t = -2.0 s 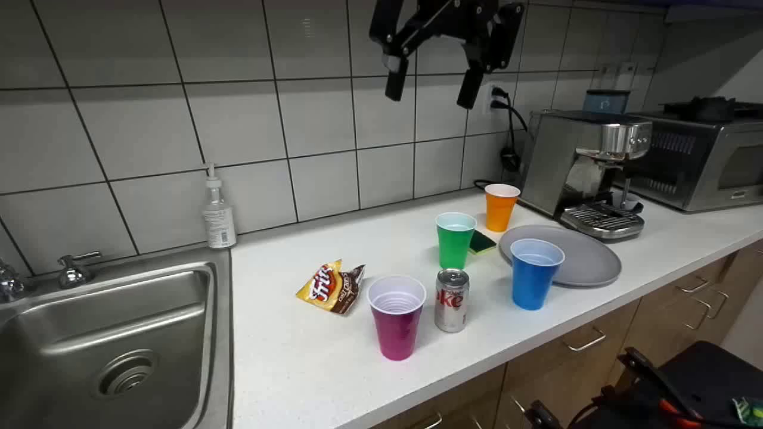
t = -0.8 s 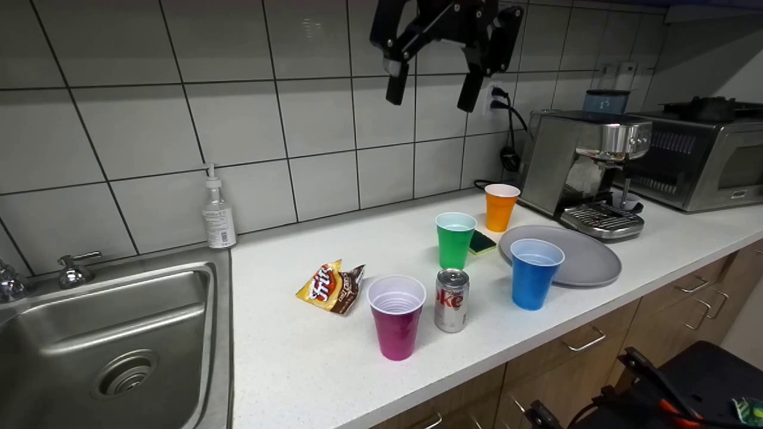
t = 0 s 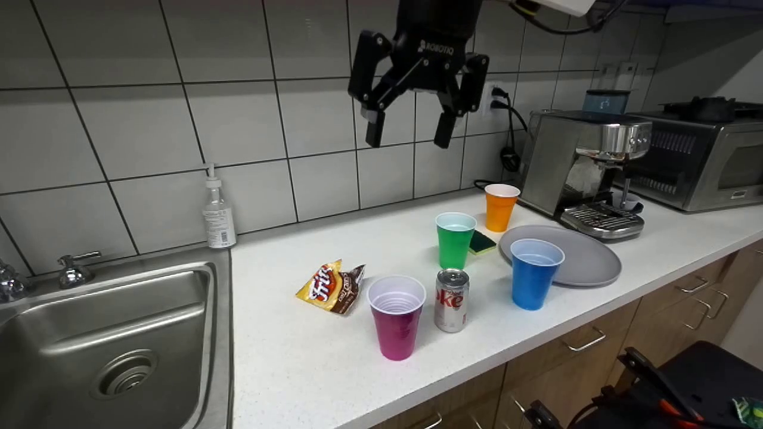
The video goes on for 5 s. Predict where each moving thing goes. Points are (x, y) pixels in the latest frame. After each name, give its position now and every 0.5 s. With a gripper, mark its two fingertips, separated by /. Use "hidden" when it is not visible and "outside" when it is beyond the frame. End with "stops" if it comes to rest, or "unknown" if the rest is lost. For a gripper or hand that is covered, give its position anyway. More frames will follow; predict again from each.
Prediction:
gripper: (437, 143)/(377, 144) (413, 169)/(353, 175) (391, 195)/(332, 205) (381, 233)/(324, 248) (380, 255)/(327, 274) (381, 263)/(329, 286) (386, 267)/(334, 291) (393, 278)/(343, 304) (398, 285)/(348, 312) stops

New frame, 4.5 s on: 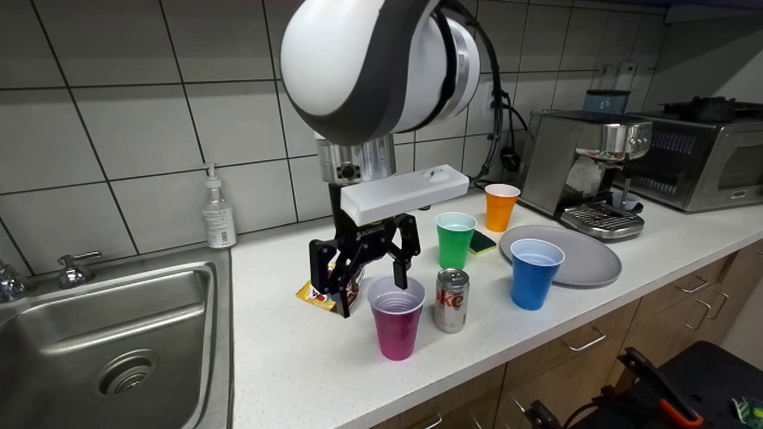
purple plastic cup: (397, 317) (397, 317) (397, 317) (397, 318) (397, 318) (393, 306) (388, 289) (381, 267) (389, 230) (409, 207) (429, 188)
gripper: (398, 286)/(348, 312) (396, 291)/(347, 316) (397, 298)/(351, 324) (387, 309)/(364, 323) (376, 314)/(374, 315) (375, 311)/(373, 313) (369, 291)/(366, 293) (364, 257)/(361, 258) (371, 220)/(368, 221) (393, 195)/(390, 196) (413, 178)/(411, 179)

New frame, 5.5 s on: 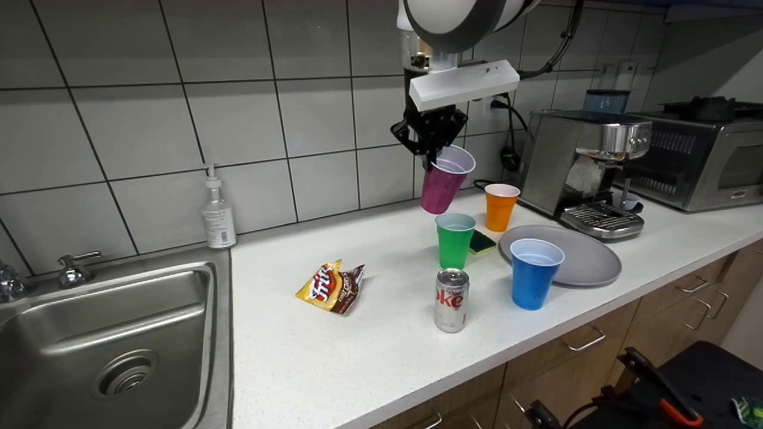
purple plastic cup: (446, 179) (454, 178) (458, 182) (461, 189) (460, 199) (456, 207) (459, 213) (462, 219) (463, 224) stops
gripper: (430, 168)/(427, 168) (439, 167)/(437, 167) (443, 172)/(441, 173) (447, 178)/(444, 178) (445, 189)/(442, 190) (440, 197)/(438, 198) (443, 204)/(441, 205) (447, 212)/(445, 213) (448, 219)/(446, 219) stops

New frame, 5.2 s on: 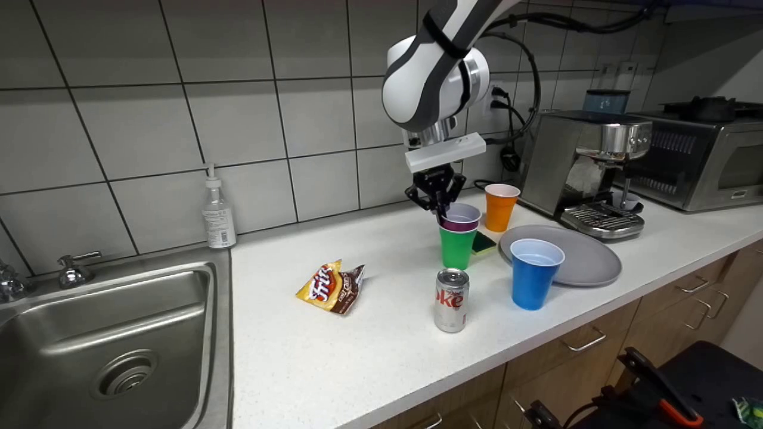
gripper: (444, 222)/(441, 222) (452, 217)/(432, 224) (456, 204)/(421, 216) (459, 192)/(423, 203) (476, 195)/(440, 206) (502, 197)/(465, 208) (522, 199)/(486, 211) (532, 205)/(497, 219) (533, 206)/(497, 220) (549, 208)/(514, 221) (564, 216)/(528, 227)

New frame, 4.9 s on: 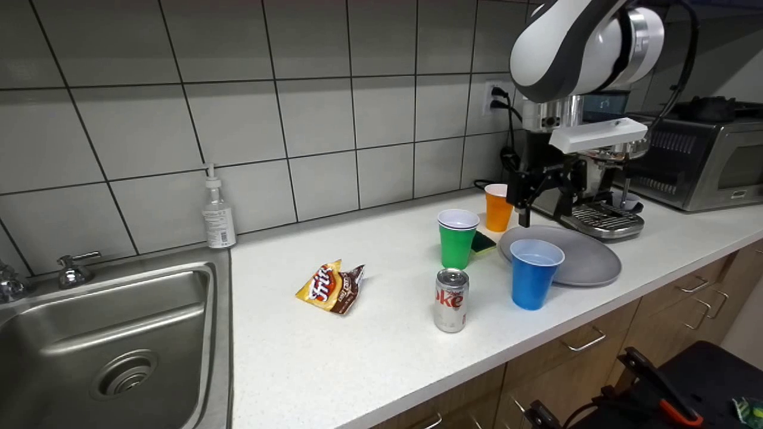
gripper: (564, 215)/(527, 226) (555, 223)/(520, 235) (551, 231)/(518, 244) (549, 230)/(517, 243) (549, 230)/(517, 244) (550, 228)/(521, 243) (557, 231)/(528, 246) (564, 238)/(536, 255) (567, 244)/(540, 263) (568, 250)/(541, 269) (560, 258)/(547, 268)

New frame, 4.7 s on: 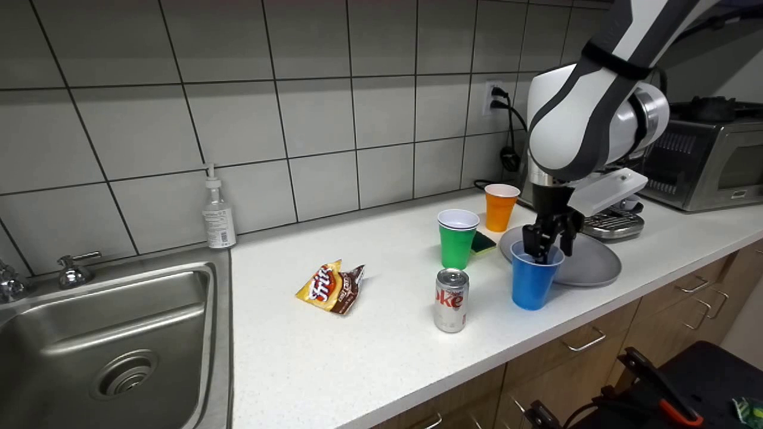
blue plastic cup: (534, 273) (537, 274) (539, 274) (533, 264) (523, 243) (517, 225) (509, 207) (503, 195) (495, 187) (486, 181) (479, 184)
gripper: (565, 254)/(543, 269) (556, 262)/(550, 266) (553, 263)/(551, 264) (548, 254)/(546, 255) (539, 233)/(537, 234) (533, 217)/(531, 218) (526, 202)/(524, 202) (520, 189)/(518, 189) (513, 180)/(511, 180) (503, 176)/(501, 177) (494, 181)/(492, 181)

